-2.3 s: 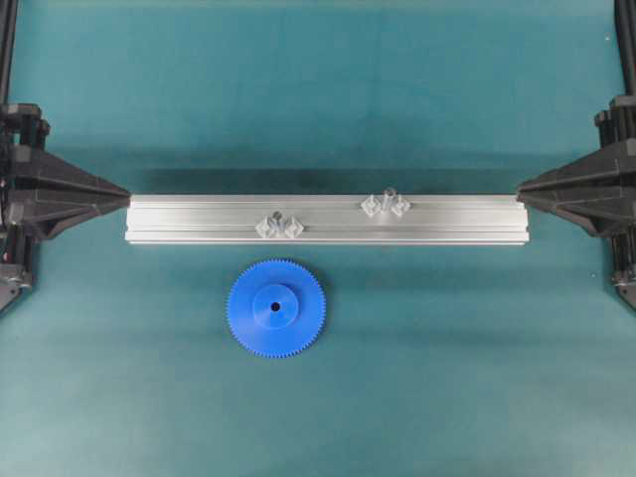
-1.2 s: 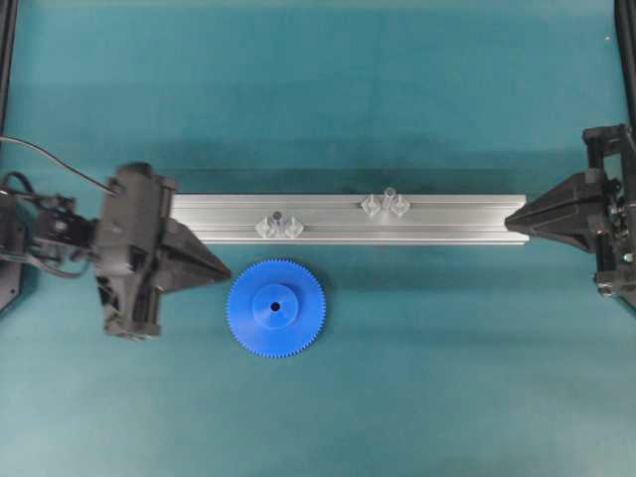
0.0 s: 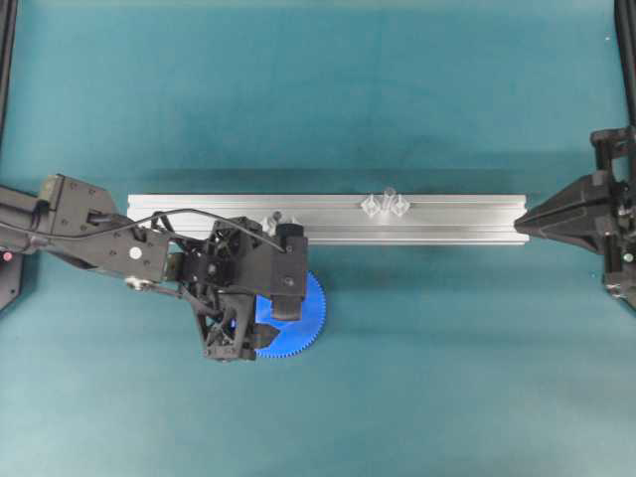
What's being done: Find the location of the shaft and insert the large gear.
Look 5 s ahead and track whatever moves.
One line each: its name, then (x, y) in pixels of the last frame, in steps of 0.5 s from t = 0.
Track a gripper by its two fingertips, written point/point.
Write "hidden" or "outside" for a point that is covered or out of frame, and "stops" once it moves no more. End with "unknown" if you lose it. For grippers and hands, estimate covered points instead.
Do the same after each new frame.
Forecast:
large blue gear: (276, 308) (276, 308) (276, 308) (276, 308) (276, 308) (278, 304) (326, 251) (368, 211) (388, 199) (391, 193) (391, 189)
robot's left gripper: (289, 280)/(282, 345) (287, 280)/(281, 344) (290, 281)/(284, 345) (285, 282)/(281, 343) (282, 287)/(279, 337) (301, 286)/(297, 337) (351, 228)/(348, 283) (387, 176)/(385, 233) (415, 170)/(412, 225) (416, 163)/(415, 217) (412, 154)/(412, 207)
robot's right gripper: (520, 222)/(519, 218) (529, 222)/(529, 218) (530, 222)/(529, 218) (529, 222)/(529, 218) (529, 222)/(529, 218) (531, 218)/(531, 214) (535, 215)/(535, 211) (535, 216)/(535, 212) (541, 216)/(541, 212) (543, 212)/(542, 208) (543, 211)/(543, 207)

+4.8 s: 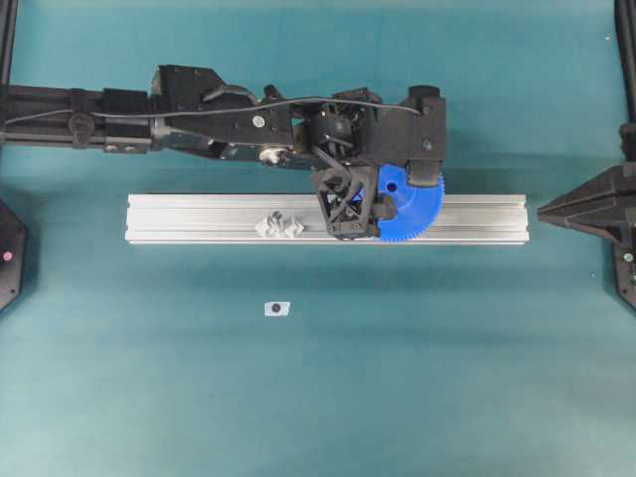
robot's left gripper: (413, 153)/(413, 206) (411, 154)/(412, 207) (411, 150)/(411, 210) (412, 145)/(414, 212) (429, 147)/(432, 216) (407, 155)/(409, 227) (370, 154)/(375, 230) (329, 158)/(331, 236) (291, 160)/(290, 239) (254, 165)/(251, 244) (236, 170)/(231, 250)

